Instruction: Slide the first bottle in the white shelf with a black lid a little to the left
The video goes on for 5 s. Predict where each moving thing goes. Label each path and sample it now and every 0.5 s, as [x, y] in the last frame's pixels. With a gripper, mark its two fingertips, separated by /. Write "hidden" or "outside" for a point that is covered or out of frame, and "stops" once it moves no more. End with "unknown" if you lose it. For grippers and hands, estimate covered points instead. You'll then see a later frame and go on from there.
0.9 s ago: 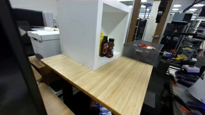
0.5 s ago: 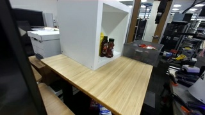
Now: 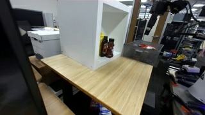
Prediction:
black robot gripper: [146, 35]/[146, 34] [139, 38]/[139, 37] [131, 40]/[131, 39] [123, 43]/[124, 42] [120, 46]/[121, 45] [118, 47]/[118, 46] [116, 48]/[116, 48] [114, 50]/[114, 50] [112, 52]/[113, 51] [111, 53]/[112, 53] [111, 54]/[111, 53]

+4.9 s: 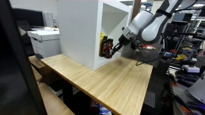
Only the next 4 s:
black robot gripper: [111, 54]/[111, 53] [110, 55]/[110, 54] [109, 55]/[110, 55] [113, 54]/[113, 53] [126, 49]/[126, 48] [149, 33]/[148, 32] [172, 20]/[167, 20] [176, 23]/[171, 23] [176, 23]/[171, 23]

